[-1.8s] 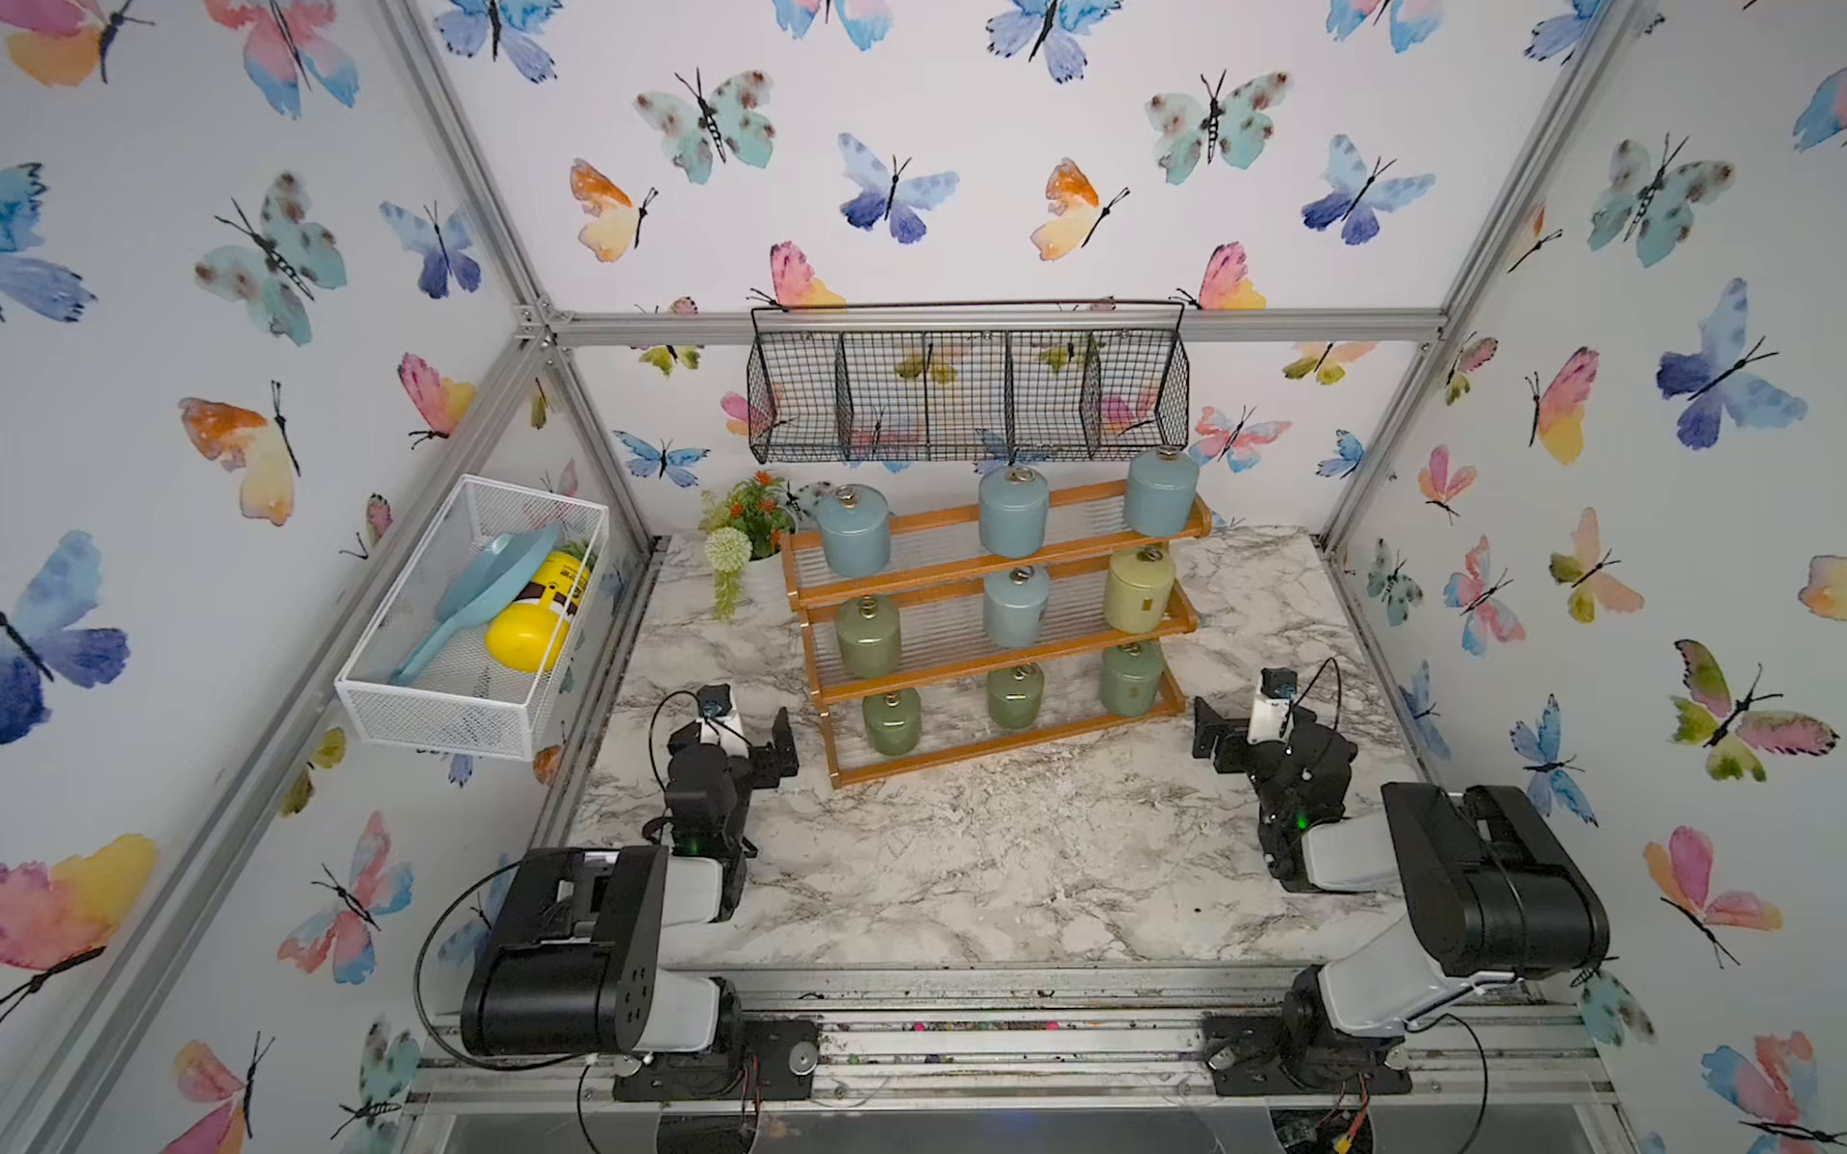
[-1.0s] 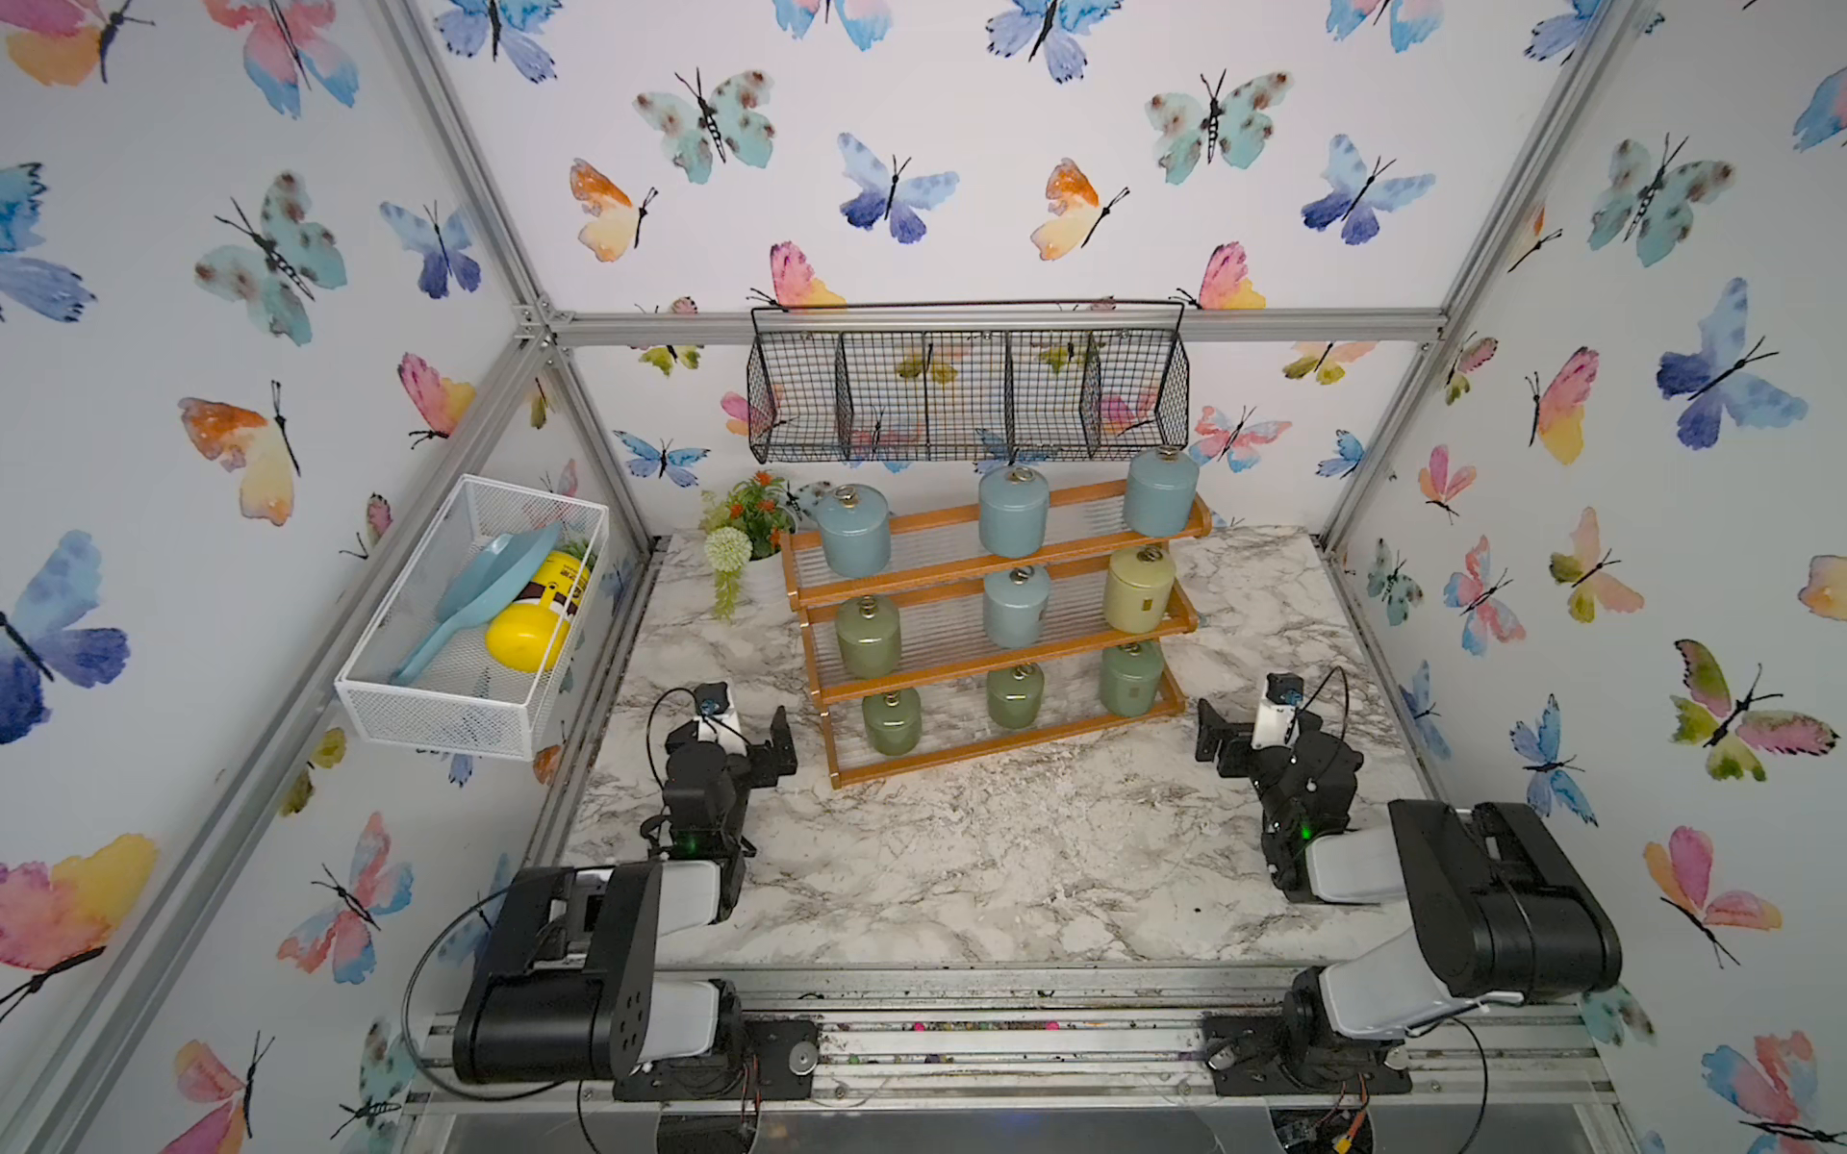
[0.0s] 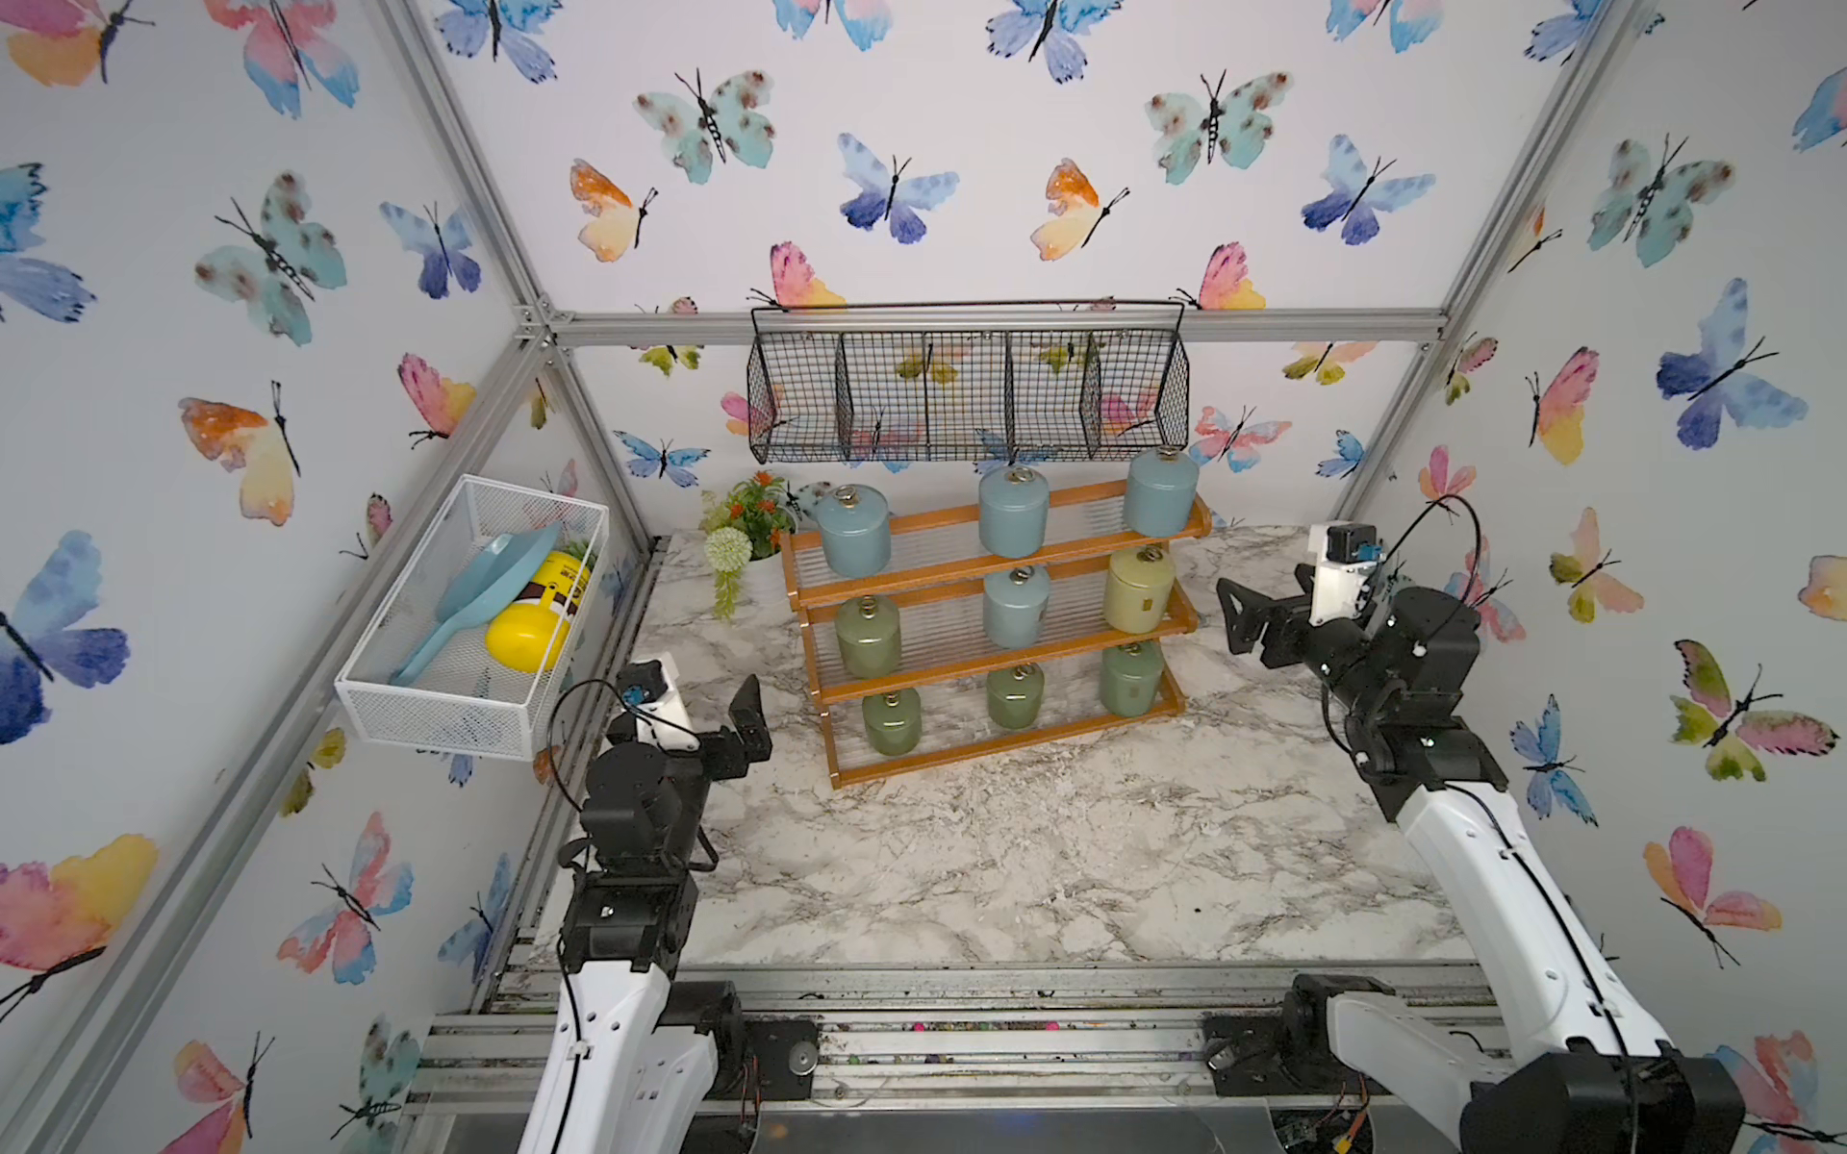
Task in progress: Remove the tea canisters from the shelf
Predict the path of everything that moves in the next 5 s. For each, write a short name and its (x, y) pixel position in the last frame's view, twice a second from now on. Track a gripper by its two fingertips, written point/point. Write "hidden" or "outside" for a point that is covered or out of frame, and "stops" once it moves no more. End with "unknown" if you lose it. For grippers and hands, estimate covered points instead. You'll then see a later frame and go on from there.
blue tea canister: (1160, 490) (1160, 490) (1160, 490) (1160, 490) (1160, 490) (1160, 490) (1159, 499) (1158, 509) (1129, 565) (1083, 677) (1042, 799)
robot's left gripper: (671, 689)/(756, 679) (720, 669)/(800, 685) (740, 674)/(817, 699) (755, 681)/(827, 708) (760, 686)/(831, 712) (763, 690)/(833, 716) (765, 691)/(835, 717) (772, 692)/(839, 718) (775, 690)/(843, 717) (784, 692)/(850, 721) (795, 711)/(858, 741)
robot's right gripper: (1222, 583)/(1299, 568) (1192, 522)/(1255, 493) (1160, 489)/(1216, 458) (1136, 484)/(1189, 453) (1125, 475)/(1179, 445) (1116, 479)/(1167, 451) (1117, 478)/(1160, 453) (1117, 487)/(1159, 462) (1086, 561)/(1121, 526) (1050, 679)/(1074, 630) (995, 842)/(1013, 785)

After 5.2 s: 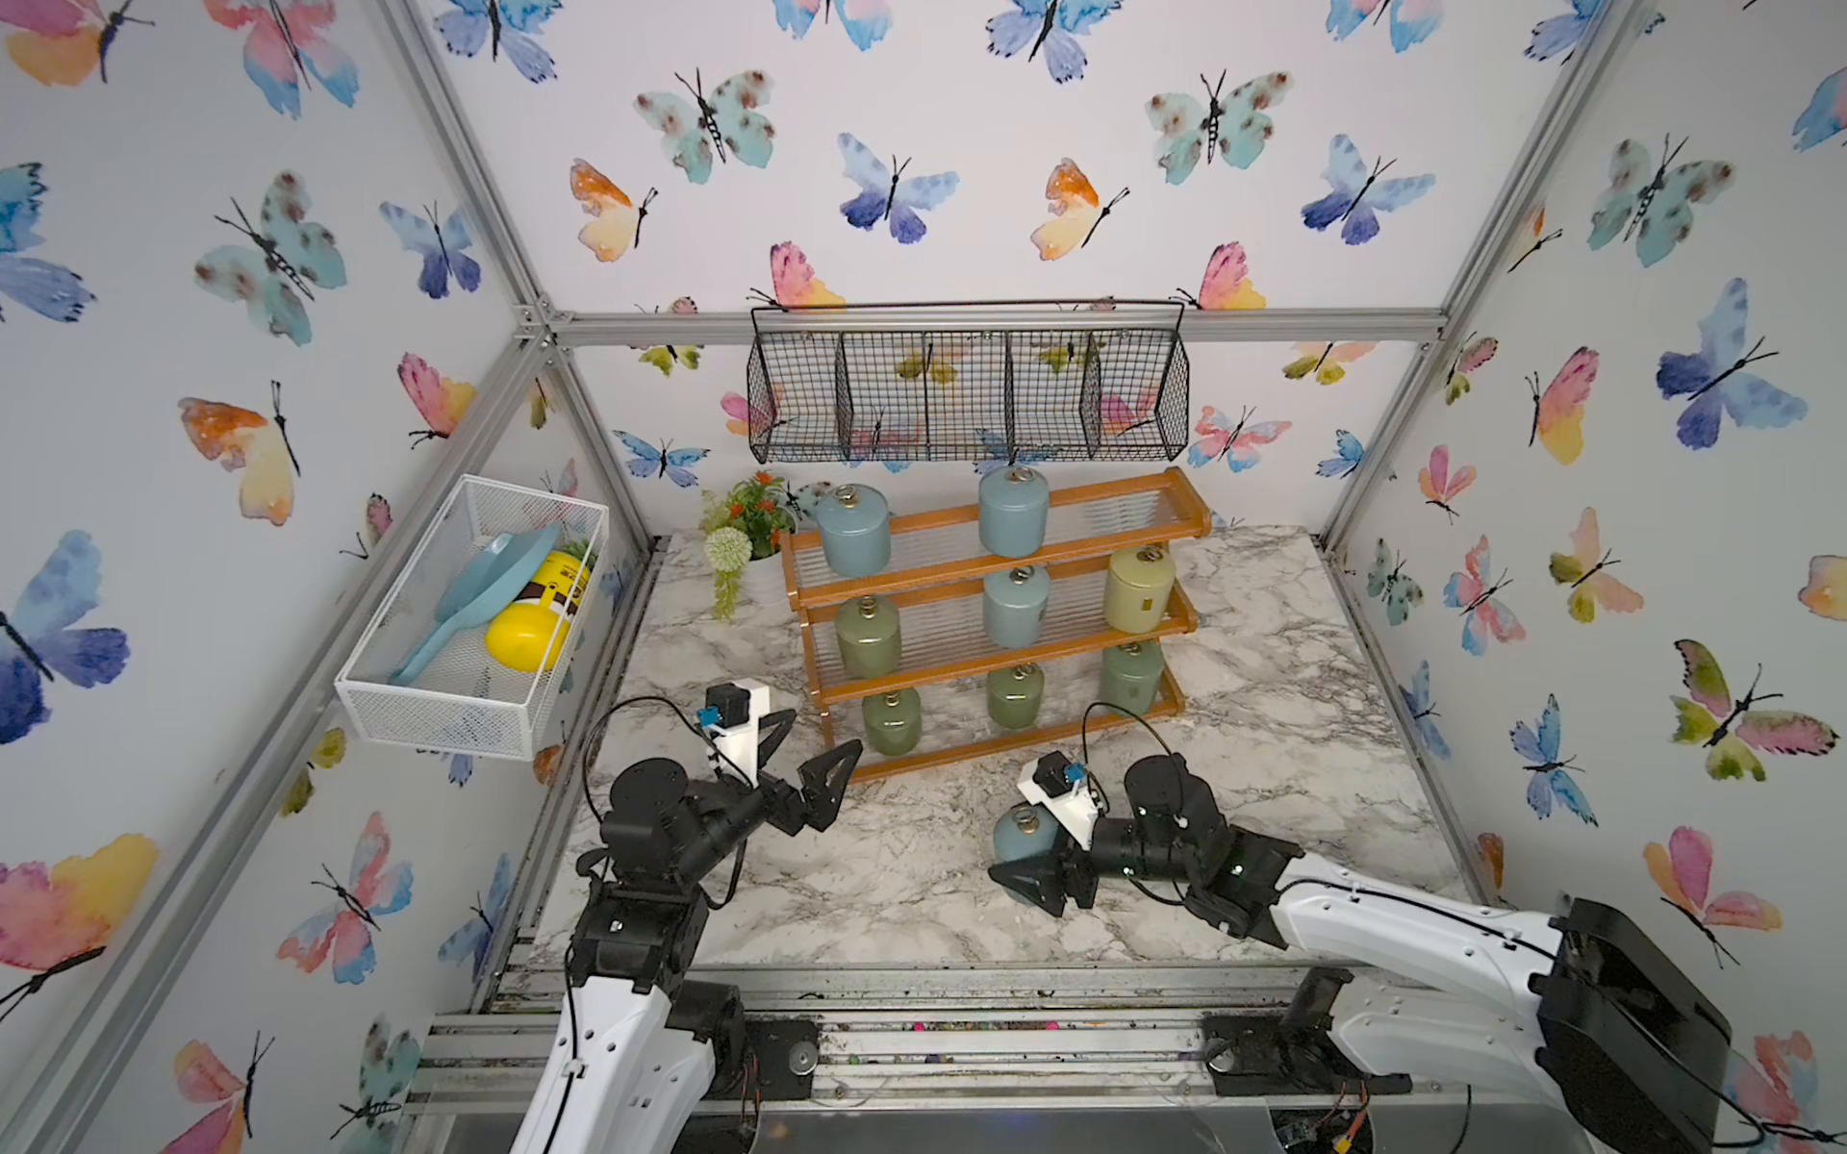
blue tea canister: (1027, 848) (1007, 894) stops
robot's left gripper: (798, 715)/(861, 744) (828, 721)/(889, 751) (841, 720)/(903, 751) (842, 721)/(904, 752) (841, 721)/(904, 751) (844, 721)/(906, 751) (844, 723)/(906, 753) (835, 696)/(902, 730) (817, 629)/(893, 666) (774, 513)/(852, 549) (792, 493)/(844, 531)
robot's right gripper: (989, 873)/(1008, 816) (971, 920)/(993, 862) (976, 909)/(1002, 854) (974, 906)/(1002, 853) (976, 908)/(1005, 854) (976, 915)/(1008, 854) (977, 920)/(1009, 854) (972, 898)/(1008, 830) (967, 846)/(1012, 777) (969, 828)/(1018, 758) (978, 825)/(1026, 755)

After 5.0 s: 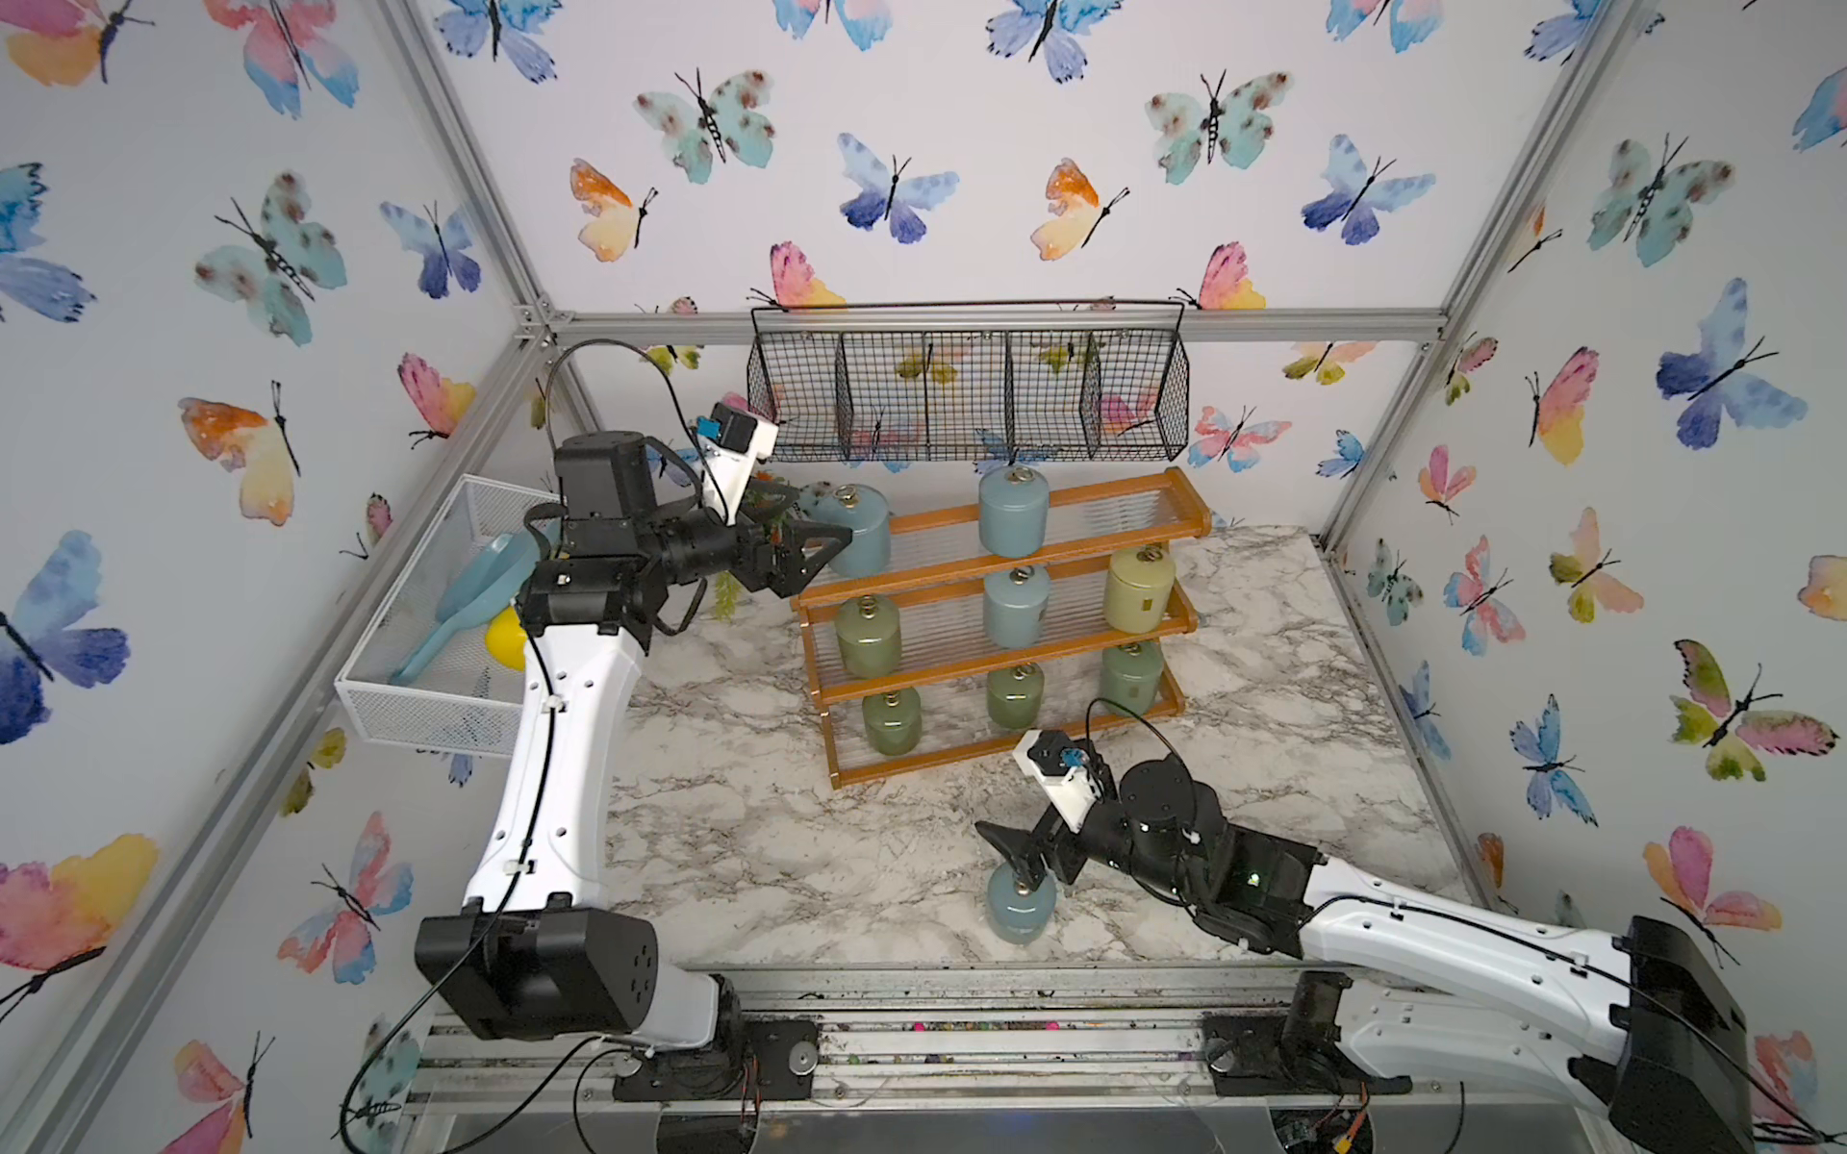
blue tea canister: (854, 531) (854, 531) (854, 531) (854, 531) (857, 528) (858, 531) (862, 541) (877, 602) (897, 718) (921, 811) (912, 854)
robot's left gripper: (792, 493)/(844, 531) (789, 482)/(833, 520) (797, 481)/(836, 517) (821, 485)/(856, 526) (851, 490)/(885, 535) (864, 497)/(897, 535) (859, 499)/(893, 536) (891, 560)/(926, 606) (911, 688)/(946, 736) (931, 781)/(965, 828) (919, 827)/(959, 868)
robot's right gripper: (978, 825)/(1026, 755) (978, 811)/(1028, 742) (975, 809)/(1025, 740) (972, 814)/(1019, 745) (972, 815)/(1019, 745) (972, 814)/(1020, 745) (976, 810)/(1025, 741) (990, 793)/(1044, 727) (1024, 770)/(1083, 711) (1042, 772)/(1104, 713) (1047, 784)/(1107, 724)

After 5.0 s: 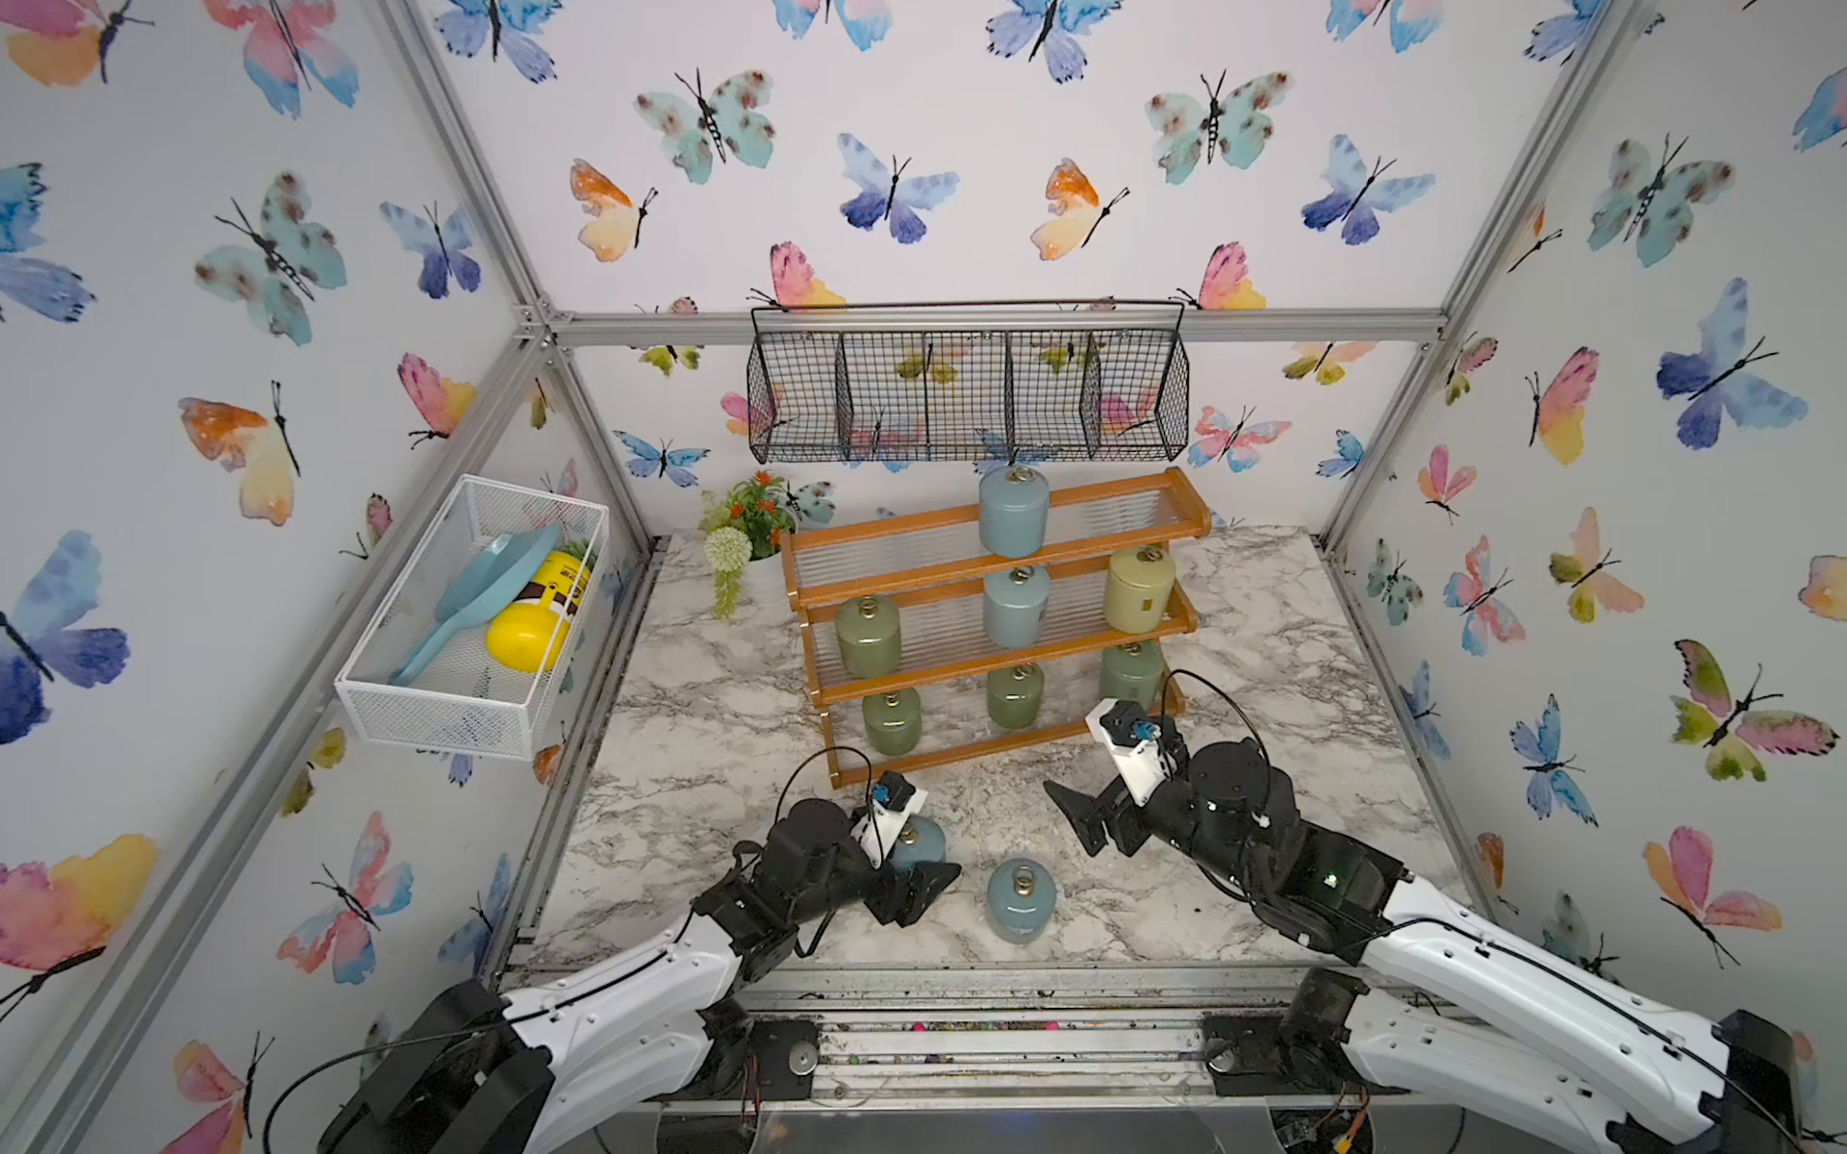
blue tea canister: (912, 854) (916, 870) (922, 879) (926, 887) stops
robot's left gripper: (919, 827)/(959, 868) (925, 845)/(963, 887) (930, 850)/(967, 894) (934, 857)/(975, 909) (930, 860)/(976, 917) (931, 864)/(978, 922) (935, 862)/(982, 918) (936, 807)/(990, 867) (909, 748)/(971, 800) stops
robot's right gripper: (1047, 784)/(1107, 724) (1046, 785)/(1107, 726) (1045, 786)/(1105, 727) (1044, 788)/(1103, 728) (1045, 788)/(1104, 728) (1049, 789)/(1108, 730) (1055, 790)/(1115, 731) (1058, 765)/(1122, 705) (1058, 627)/(1126, 575) (1091, 538)/(1136, 478) (1066, 529)/(1089, 467)

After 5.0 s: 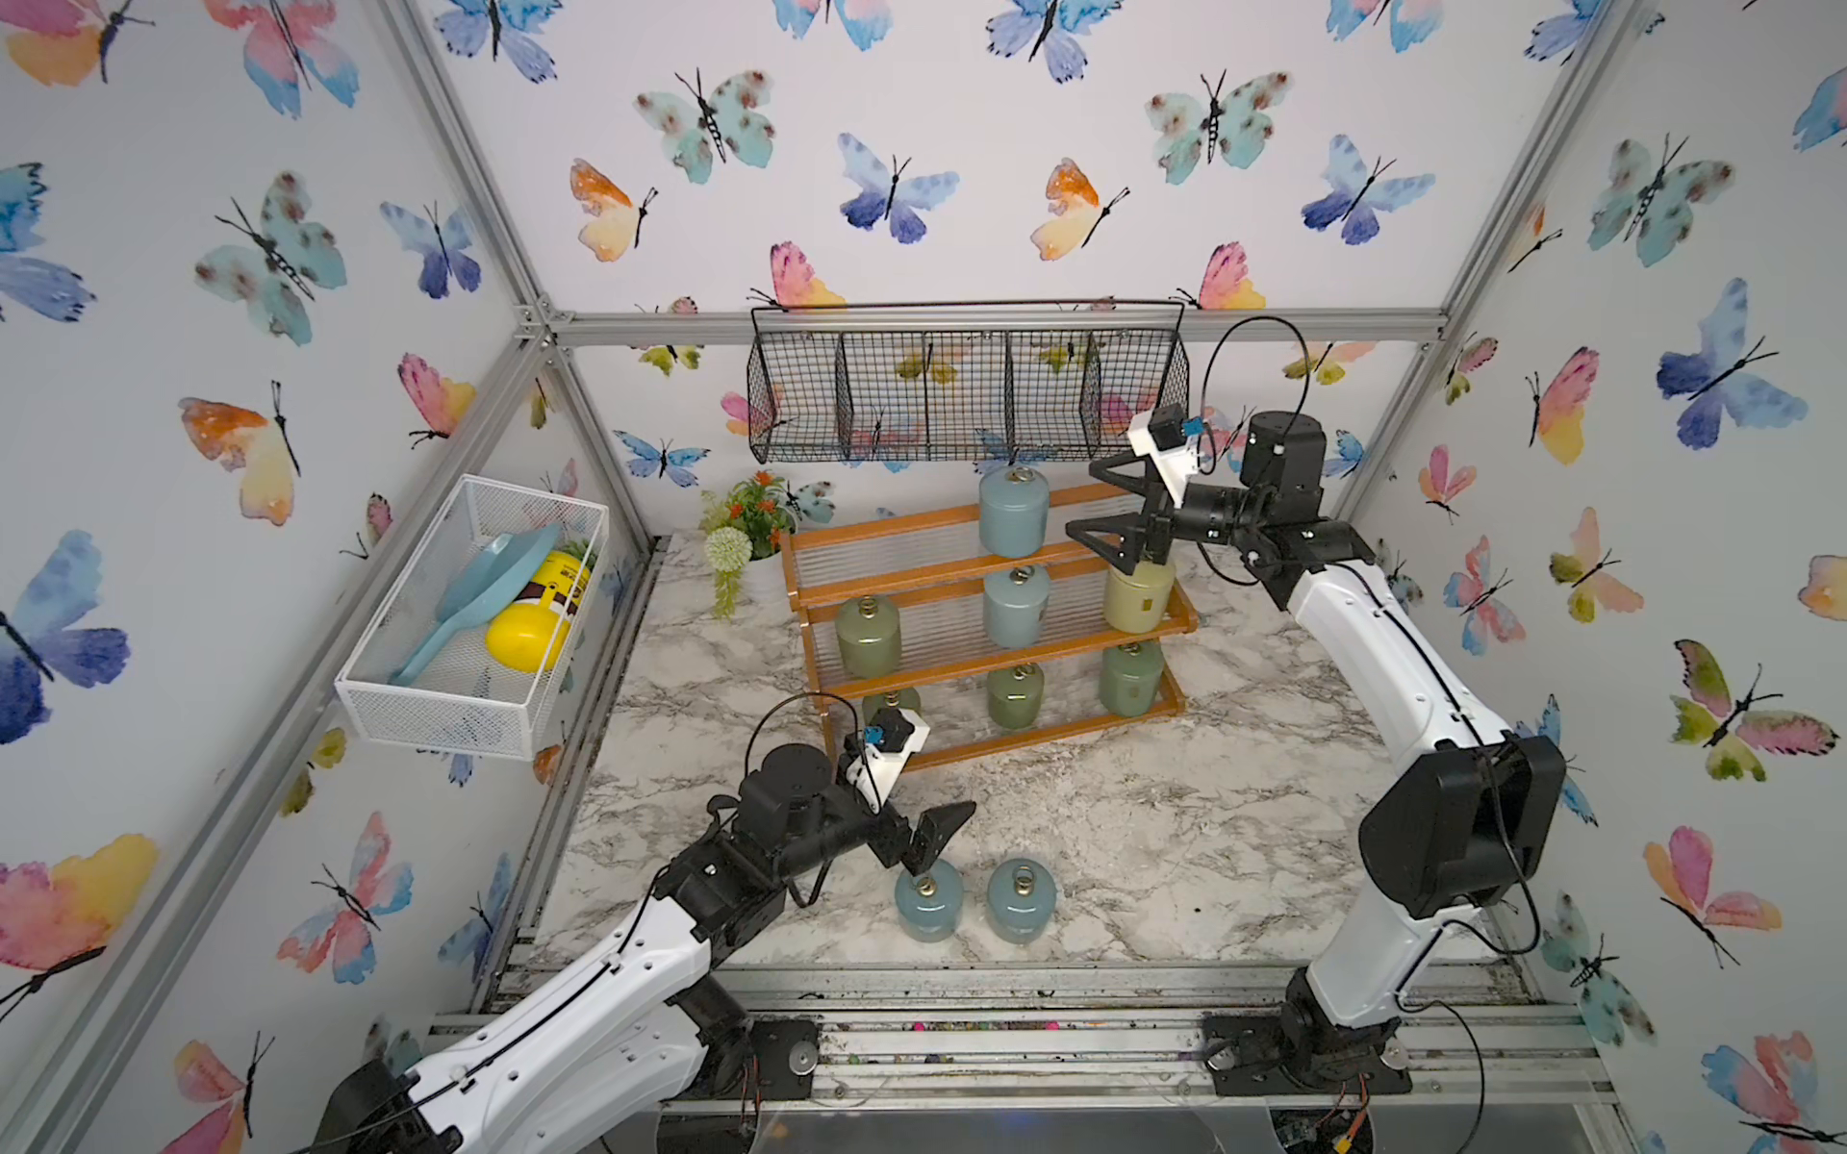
blue tea canister: (1013, 511) (1013, 511) (1013, 511) (1013, 511) (1013, 511) (1013, 509) (1016, 508) (1030, 511) (1056, 583) (1085, 695) (1104, 808)
robot's right gripper: (1066, 529)/(1089, 467) (1058, 517)/(1076, 457) (1023, 510)/(1038, 450) (991, 520)/(1003, 461) (976, 525)/(987, 468) (975, 515)/(989, 470) (975, 509)/(993, 464) (989, 514)/(1007, 466) (1015, 588)/(1035, 540) (1045, 702)/(1067, 656) (1064, 817)/(1095, 777)

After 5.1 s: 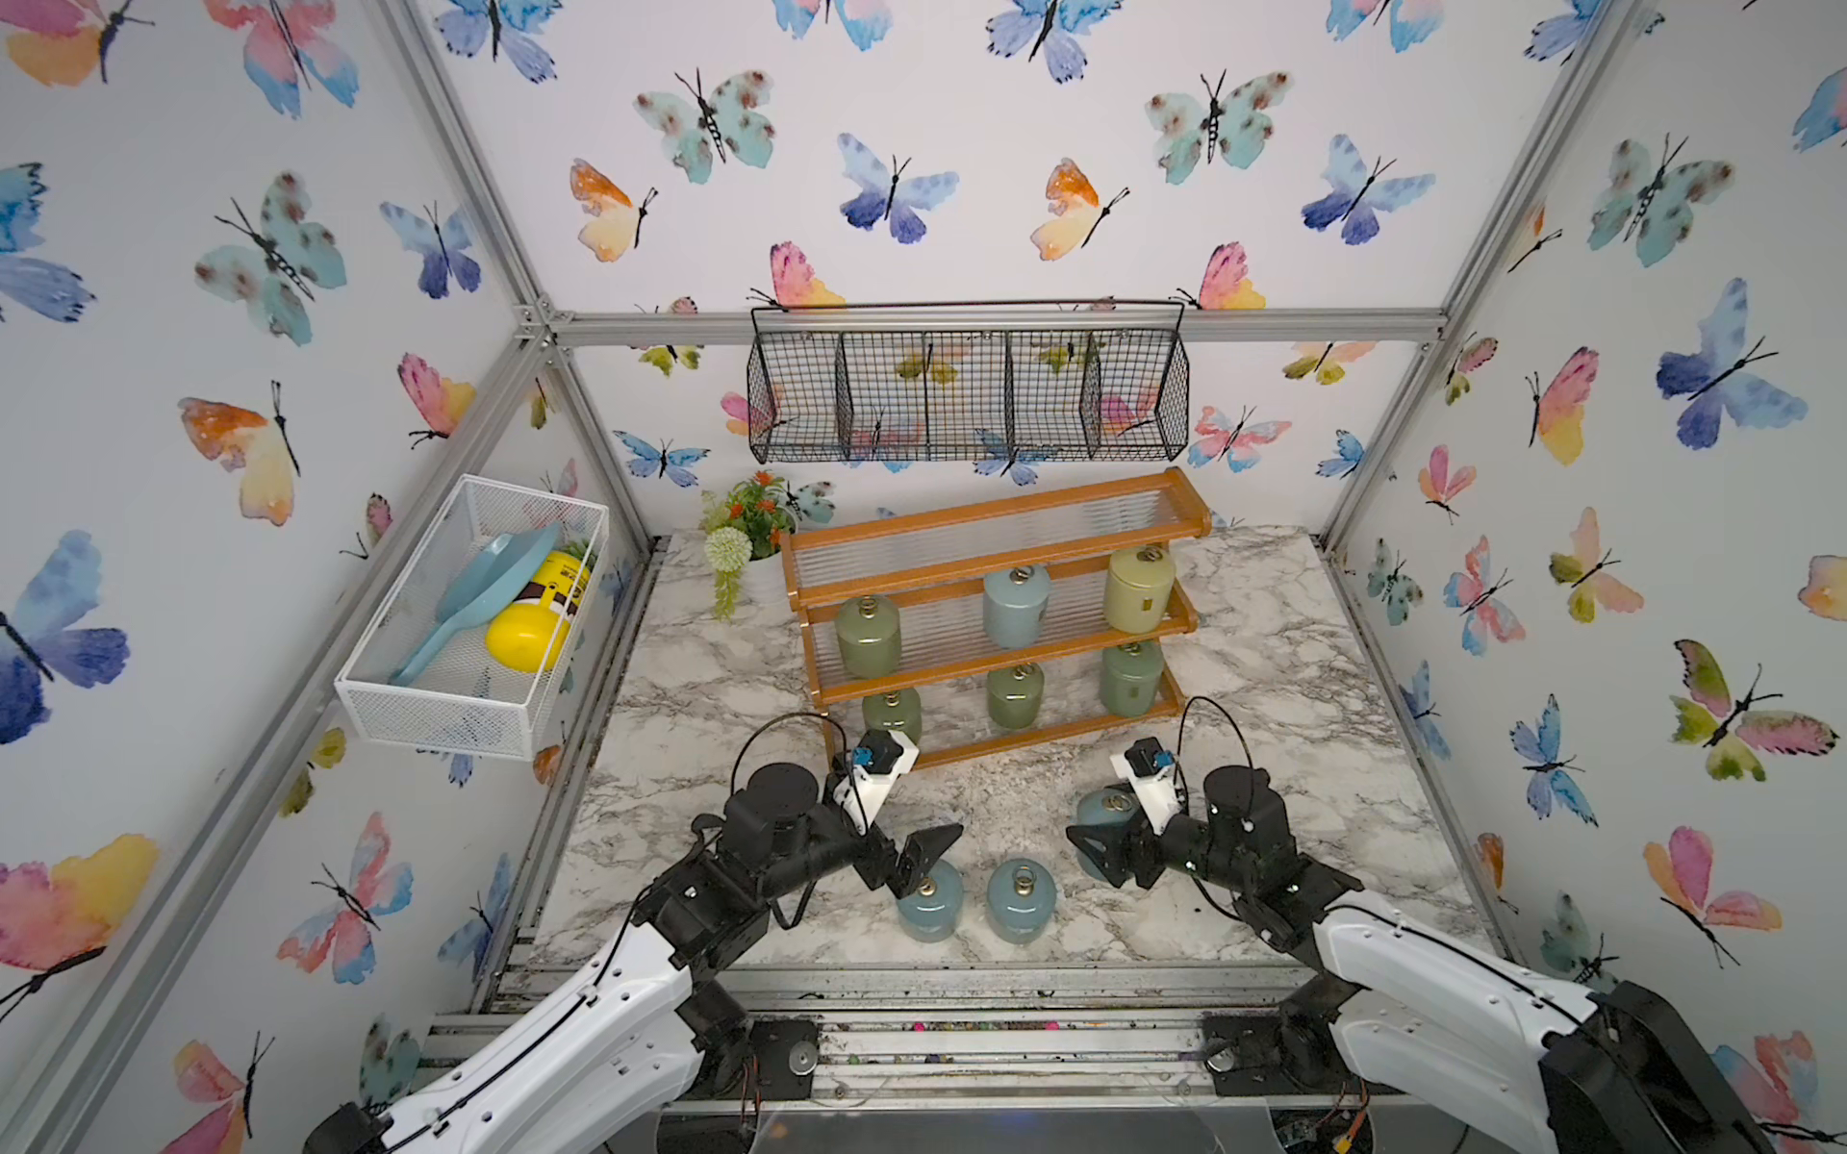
blue tea canister: (1108, 831) (1105, 857) (1105, 857) (1108, 857) (1106, 864) (1106, 866) (1112, 868) stops
robot's right gripper: (1067, 829)/(1101, 791) (1062, 848)/(1105, 814) (1064, 845)/(1112, 817) (1065, 842)/(1115, 819) (1062, 847)/(1115, 824) (1061, 848)/(1116, 826) (1068, 856)/(1124, 836) (1072, 858)/(1126, 840) (1065, 868)/(1118, 849) stops

